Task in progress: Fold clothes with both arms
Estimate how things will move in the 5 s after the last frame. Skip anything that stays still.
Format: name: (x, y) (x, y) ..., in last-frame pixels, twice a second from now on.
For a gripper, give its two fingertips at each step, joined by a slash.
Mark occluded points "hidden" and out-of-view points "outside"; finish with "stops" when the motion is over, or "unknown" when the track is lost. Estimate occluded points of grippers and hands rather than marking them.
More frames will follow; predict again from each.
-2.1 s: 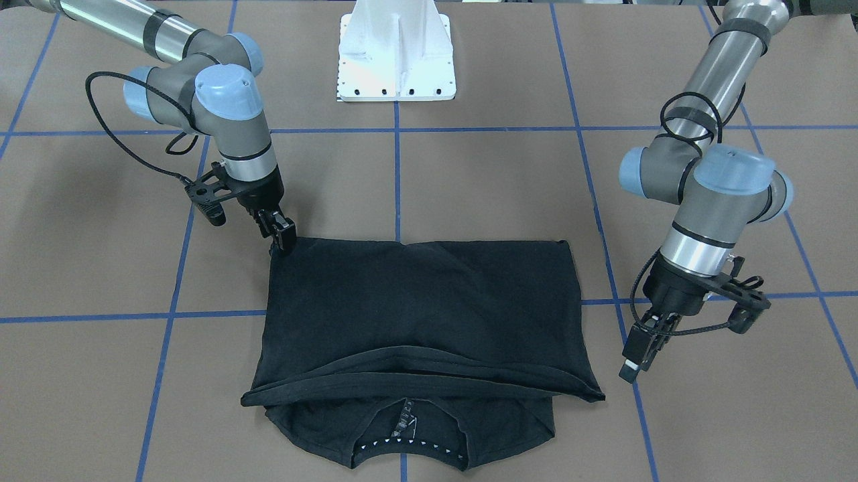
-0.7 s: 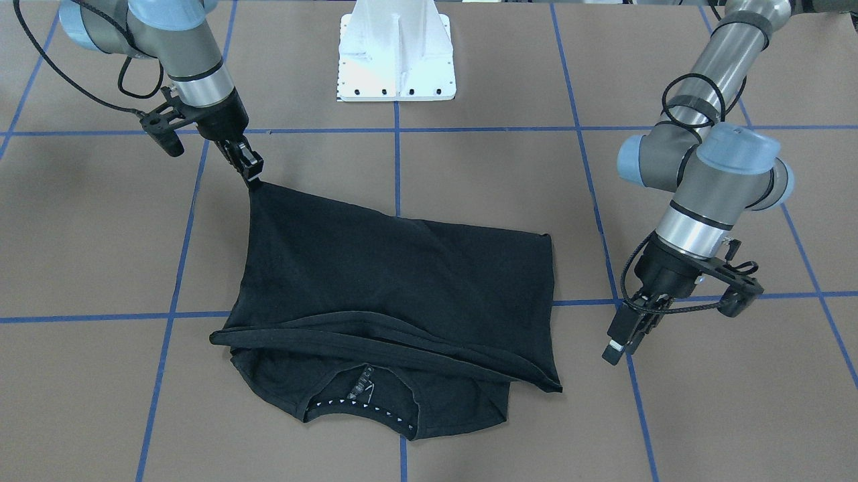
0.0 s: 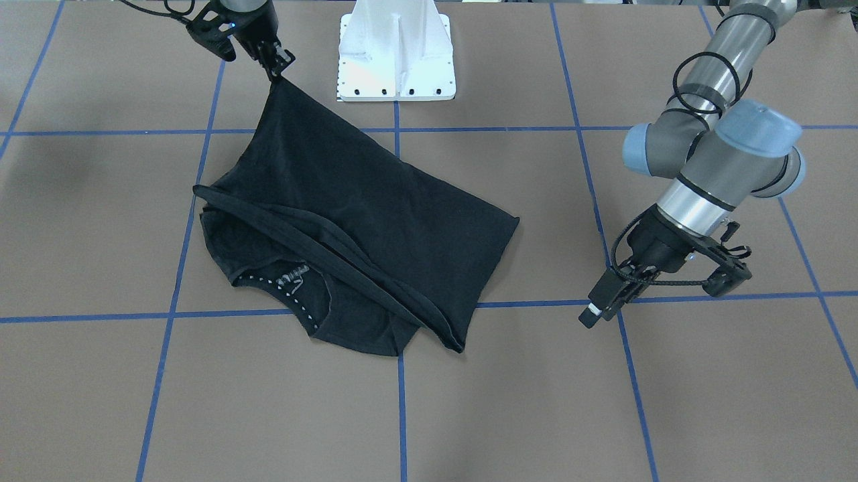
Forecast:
black T-shirt: (350, 226) (348, 224) (346, 221) (345, 219) (345, 218) (345, 218) (345, 218) (351, 220) (356, 222) (372, 254) (389, 295)
robot's left gripper: (602, 316)/(584, 322) (595, 264)/(576, 270) (546, 215)/(526, 224) (523, 208)/(503, 217) (517, 208)/(498, 217) (510, 208)/(492, 216) (508, 207)/(491, 215) (504, 211)/(496, 214) (503, 220)/(502, 221) (518, 303)/(517, 303) (508, 402)/(507, 402)
robot's right gripper: (278, 75)/(278, 74) (292, 60)/(275, 49) (305, 93)/(273, 71) (310, 119)/(279, 96) (310, 122)/(279, 99) (311, 123)/(280, 100) (313, 127)/(282, 104) (313, 128)/(283, 105) (314, 128)/(283, 105) (313, 128)/(282, 105) (317, 139)/(287, 116)

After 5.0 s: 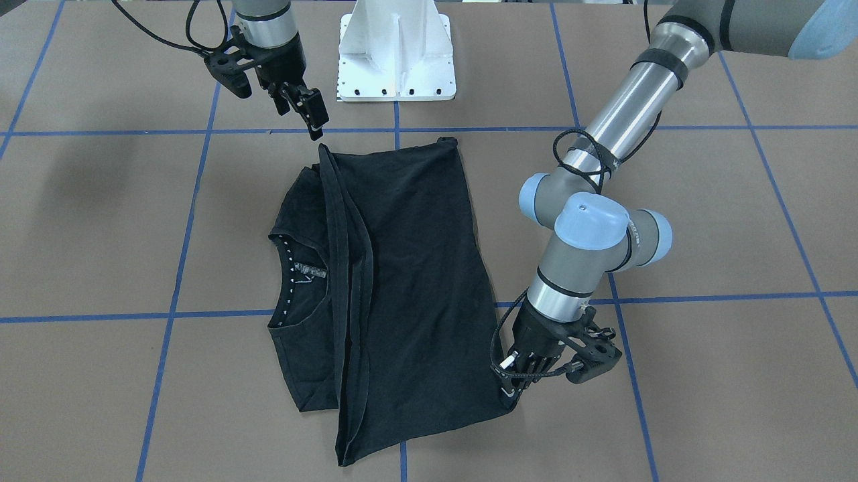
robot's left gripper: (508, 399)/(507, 400) (533, 404)/(510, 412) (577, 311)/(542, 316) (602, 266)/(569, 269) (608, 263)/(576, 267) (607, 263)/(576, 269) stops
robot's right gripper: (316, 138)/(286, 115) (337, 155)/(307, 135) (366, 159)/(332, 144) (355, 145)/(322, 145) (330, 144)/(312, 151) (345, 153)/(327, 160) (344, 164)/(327, 171) (334, 169)/(333, 169) (320, 171)/(320, 171) (309, 150)/(309, 150) (312, 154)/(307, 154)

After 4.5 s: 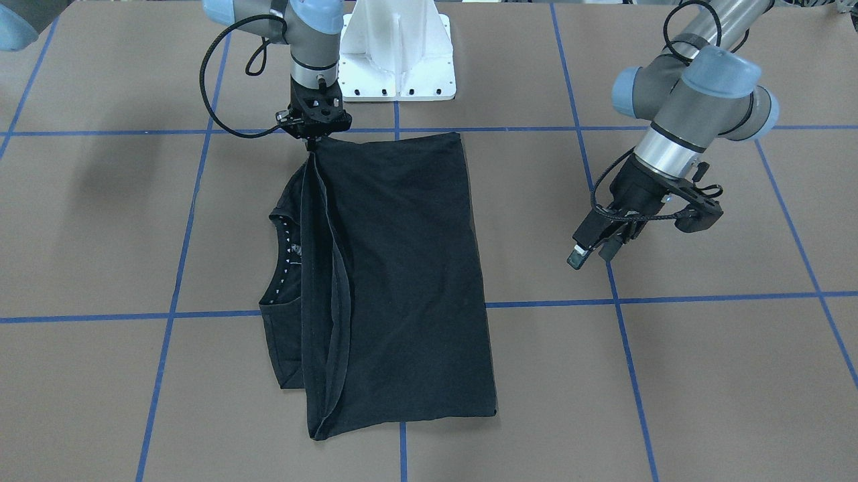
robot's left gripper: (602, 260)/(573, 266) (602, 260)/(573, 267) (602, 260)/(573, 267) (602, 260)/(573, 267) (602, 260)/(573, 267) (602, 260)/(573, 267) (602, 260)/(573, 267) (601, 259)/(572, 265) (599, 258)/(570, 265) (559, 223)/(541, 233) (510, 162)/(497, 174)
robot's right gripper: (310, 149)/(309, 149) (315, 155)/(307, 155) (339, 160)/(306, 150) (330, 164)/(303, 149) (330, 166)/(306, 150) (327, 172)/(306, 155) (327, 173)/(305, 156) (322, 173)/(309, 162) (317, 168)/(316, 166) (314, 155)/(312, 153) (310, 151)/(308, 150)

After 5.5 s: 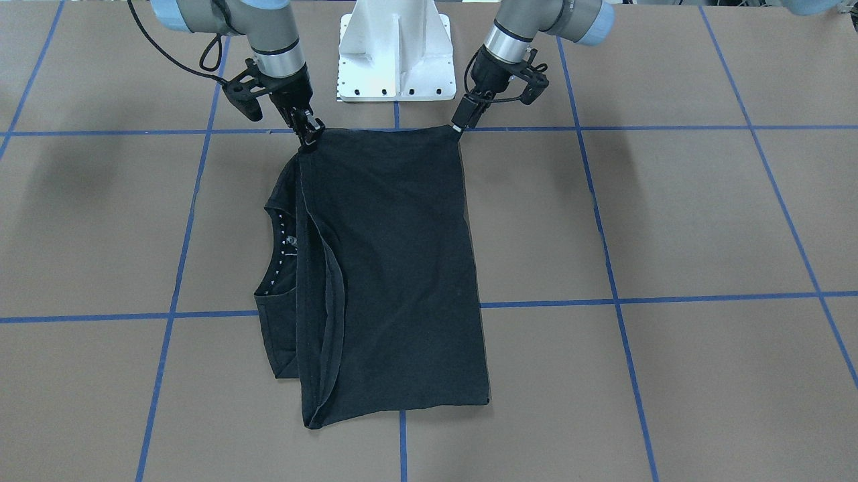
black T-shirt: (378, 273) (378, 273) (378, 273) (378, 273) (374, 244) (368, 211) (363, 177) (363, 169) (364, 182) (365, 205) (367, 221)
robot's left gripper: (469, 130)/(454, 142) (459, 126)/(444, 137) (449, 129)/(442, 135) (442, 129)/(442, 129) (437, 109)/(437, 109) (431, 60)/(431, 60) (430, 25)/(430, 25) (432, 12)/(432, 12) (430, 41)/(430, 41) (440, 99)/(440, 99) (447, 159)/(447, 159)
robot's right gripper: (311, 151)/(309, 149) (311, 151)/(309, 149) (311, 151)/(309, 149) (311, 151)/(309, 149) (307, 141)/(305, 139) (295, 103)/(293, 102) (285, 68)/(283, 67) (280, 58)/(278, 57) (290, 107)/(288, 105) (289, 151)/(287, 149) (294, 194)/(292, 192)

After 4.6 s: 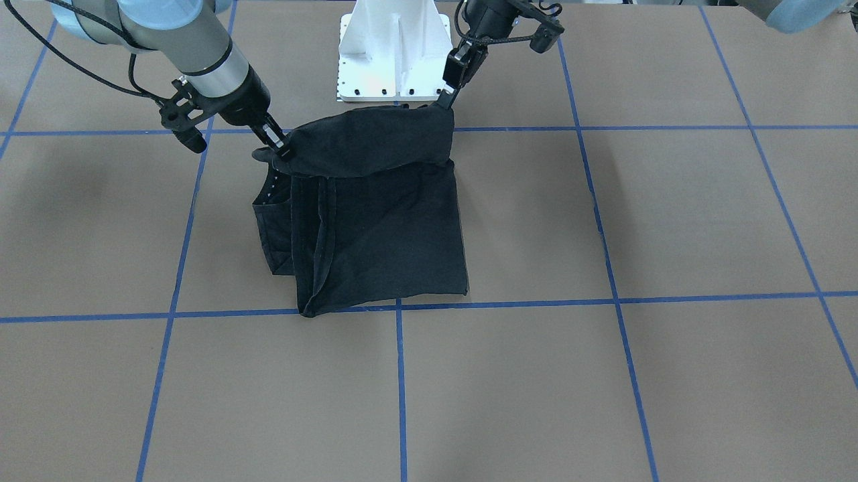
black T-shirt: (365, 208) (367, 223) (369, 239) (371, 252) stops
robot's left gripper: (441, 104)/(441, 104) (448, 168)/(448, 168) (470, 248)/(470, 248) (512, 328)/(497, 345) (534, 299)/(506, 314) (600, 246)/(558, 242) (723, 220)/(672, 205) outside/(817, 203) outside outside outside
robot's right gripper: (289, 155)/(287, 153) (294, 199)/(292, 197) (307, 274)/(303, 270) (312, 356)/(292, 331) (272, 346)/(239, 312) (162, 314)/(118, 297) (30, 288)/outside outside outside stops

